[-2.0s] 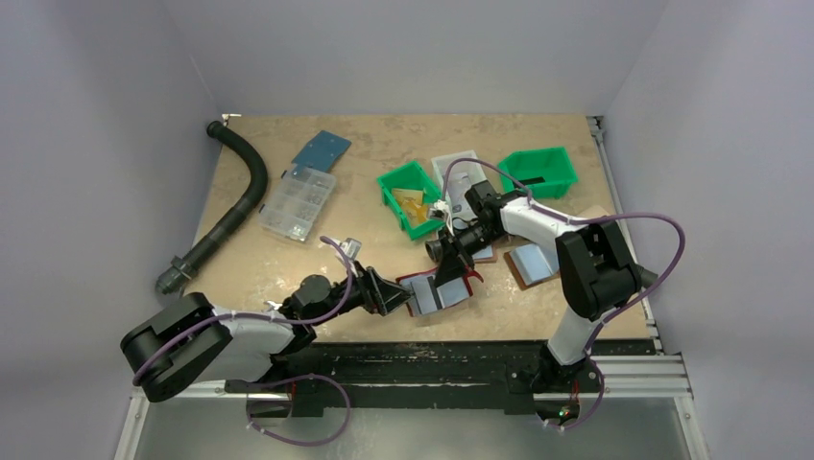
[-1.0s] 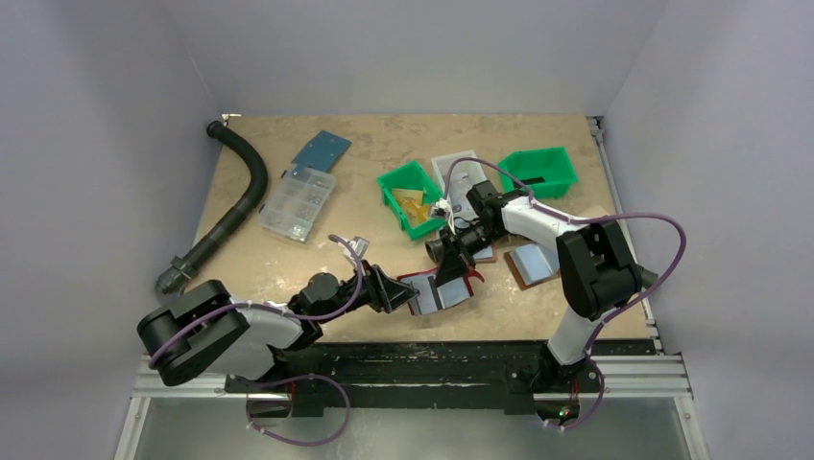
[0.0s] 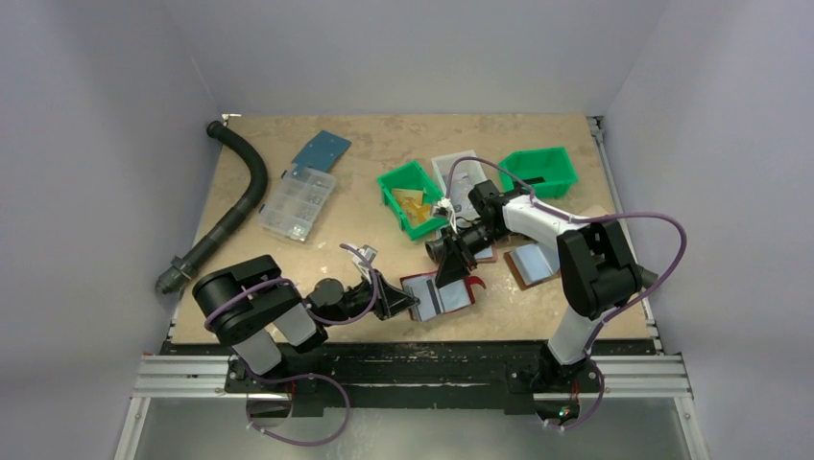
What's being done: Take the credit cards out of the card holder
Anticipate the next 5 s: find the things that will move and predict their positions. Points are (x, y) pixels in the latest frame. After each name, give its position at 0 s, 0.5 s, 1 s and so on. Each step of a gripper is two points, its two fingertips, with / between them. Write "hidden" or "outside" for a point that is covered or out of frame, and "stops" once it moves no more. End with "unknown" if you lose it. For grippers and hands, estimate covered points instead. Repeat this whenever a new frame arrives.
red card holder: (438, 295) (434, 299) (430, 293) (431, 287) (434, 287) (435, 288) (435, 289) (434, 290) (428, 292) (422, 293) (421, 291)
white card with black stripe: (429, 299) (427, 302) (424, 296) (425, 290) (429, 290) (429, 291) (430, 291) (430, 292) (434, 291) (440, 286) (442, 283)
robot's left gripper: (419, 299)/(419, 299) (416, 303)/(417, 303) (416, 294)/(417, 295) (418, 291)/(419, 292) (418, 291)/(418, 291) (416, 290)/(420, 294) (418, 293)/(419, 294) (414, 295)/(415, 296) (408, 297)/(408, 298) (405, 297)/(405, 297) (404, 284)/(408, 286)
robot's right gripper: (436, 285)/(435, 281) (435, 286)/(435, 281) (433, 285)/(433, 280) (432, 285)/(432, 280) (433, 282)/(433, 282) (433, 284)/(433, 283) (434, 285)/(434, 284) (436, 284)/(436, 284) (439, 278)/(439, 278) (442, 275)/(442, 274) (445, 270)/(445, 270)

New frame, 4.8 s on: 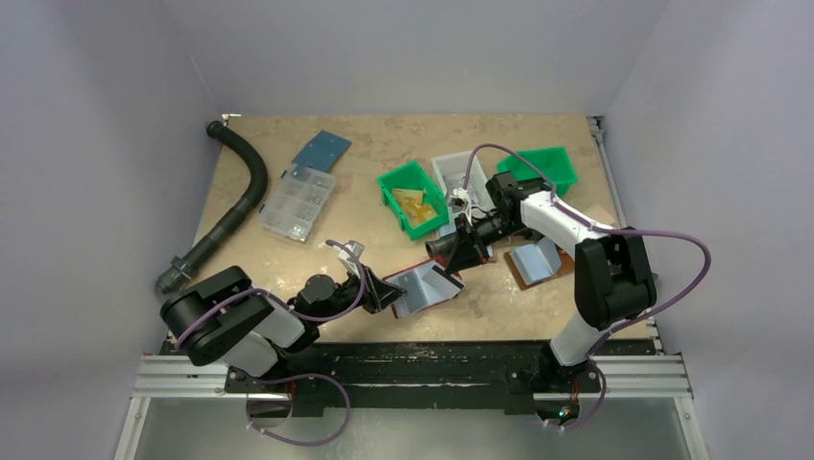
white card with black stripe: (441, 282) (443, 283) (444, 285) (445, 286) (437, 279) (423, 264) (422, 260) (430, 265) (435, 265) (445, 248) (456, 227)
robot's left gripper: (404, 288)/(406, 290) (396, 280)/(406, 284) (402, 271)/(418, 284) (429, 275)/(437, 286) (431, 282)/(432, 282) (413, 271)/(414, 272) (419, 266)/(420, 267) (434, 276)/(435, 277) (433, 276)/(434, 277) (426, 278)/(435, 286) (433, 261)/(461, 291)
robot's right gripper: (445, 270)/(445, 270) (446, 271)/(446, 271) (447, 274)/(447, 273) (446, 275)/(446, 274) (448, 272)/(446, 265) (454, 255)/(452, 243) (449, 239)/(452, 238) (437, 243)/(442, 246) (427, 255)/(436, 256) (435, 250)/(435, 250) (461, 215)/(461, 215)

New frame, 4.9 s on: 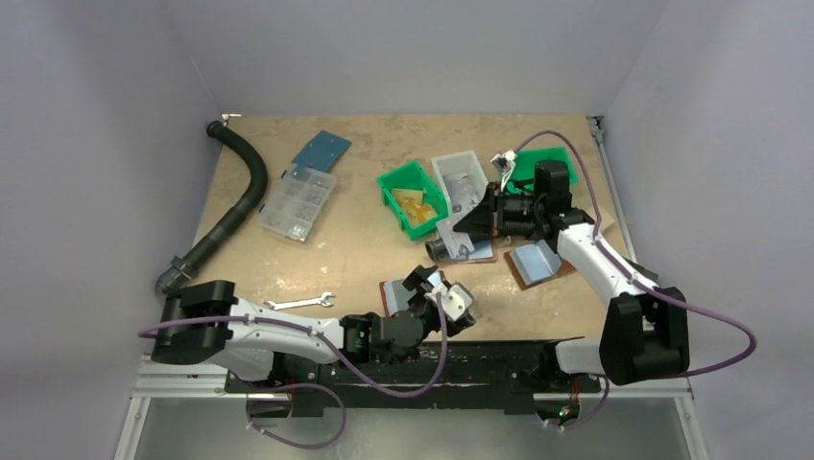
white card with black stripe: (454, 235) (467, 194) stops
robot's left gripper: (438, 266)/(467, 296) (390, 234)/(424, 252) (382, 244)/(414, 257) (375, 252)/(405, 261) (387, 277)/(409, 277) (395, 285)/(414, 286) (390, 286)/(411, 286) stops
robot's right gripper: (455, 226)/(455, 225) (472, 176)/(472, 176) (458, 170)/(462, 169) (467, 155)/(479, 148) (459, 255)/(466, 221) (458, 264)/(463, 228) (446, 263)/(451, 238) (433, 272)/(434, 267) (425, 281)/(425, 278) stops

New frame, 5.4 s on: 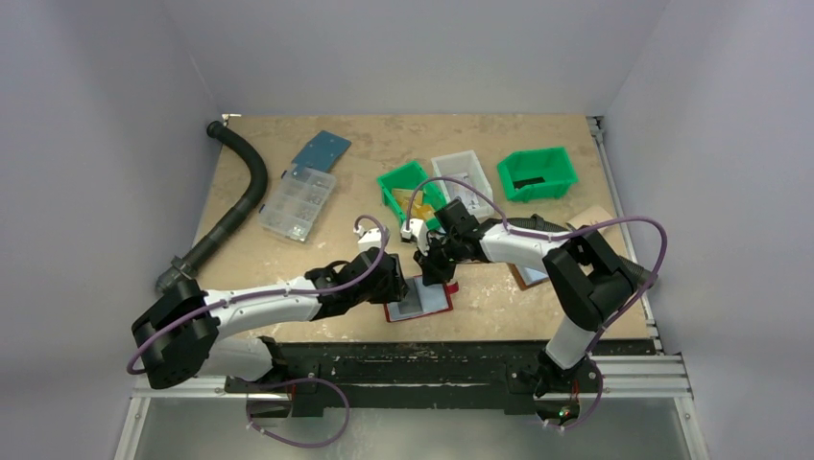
robot's left gripper: (393, 289)/(407, 288) (393, 293)/(408, 292) (396, 291)/(411, 289) (400, 292)/(413, 289) (406, 291)/(419, 288) (410, 288)/(424, 285) (412, 289)/(427, 286) (420, 286)/(433, 284) (426, 286)/(439, 284) (430, 286)/(442, 285) (434, 283)/(446, 282)
robot's right gripper: (424, 283)/(424, 281) (423, 284)/(424, 282) (423, 284)/(424, 282) (423, 284)/(424, 282) (423, 283)/(424, 282) (423, 284)/(423, 282) (421, 284)/(422, 281) (427, 274)/(429, 270) (425, 274)/(430, 265) (424, 274)/(432, 260) (426, 273)/(435, 258)

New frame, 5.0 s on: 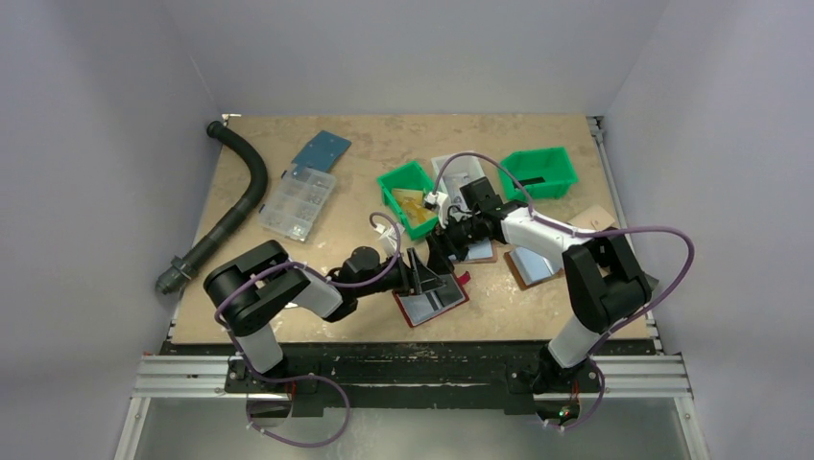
robot's left gripper: (434, 283)/(446, 282) (418, 269)/(433, 271) (382, 261)/(405, 262) (391, 277)/(409, 276) (409, 284)/(421, 284) (415, 290)/(422, 290) stops
robot's right gripper: (426, 274)/(435, 258) (437, 272)/(444, 253) (442, 271)/(452, 254) (439, 271)/(451, 263) (441, 272)/(452, 268) (443, 275)/(453, 271) (444, 274)/(451, 272) (443, 272)/(452, 269) (443, 273)/(451, 270) stops

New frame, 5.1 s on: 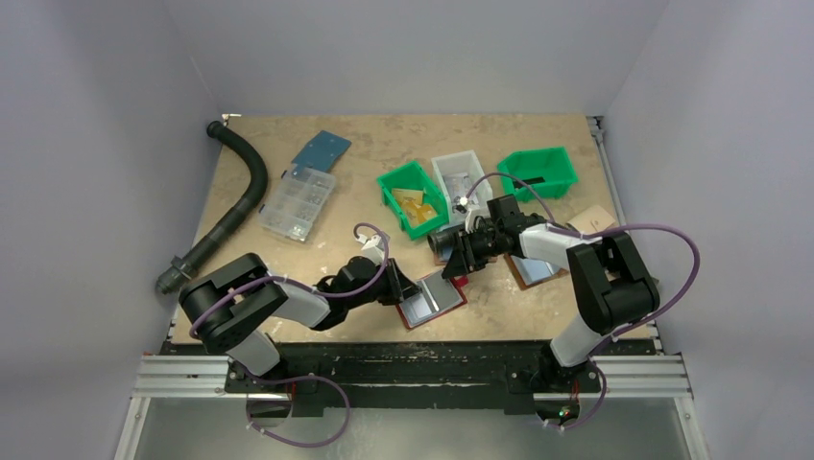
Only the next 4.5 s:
red card holder: (430, 299) (430, 299) (430, 299) (430, 299) (430, 299) (433, 290) (438, 276) stops
robot's left gripper: (418, 289)/(421, 289) (418, 290)/(420, 289) (417, 290)/(420, 290) (418, 291)/(421, 290) (418, 291)/(421, 291) (415, 276)/(427, 277) (419, 273)/(429, 276) (415, 270)/(425, 274) (420, 277)/(429, 281) (426, 282)/(434, 284)
robot's right gripper: (442, 276)/(446, 274) (441, 274)/(445, 273) (440, 275)/(445, 273) (439, 276)/(443, 274) (439, 278)/(441, 277) (438, 276)/(439, 276) (444, 262)/(444, 262) stops

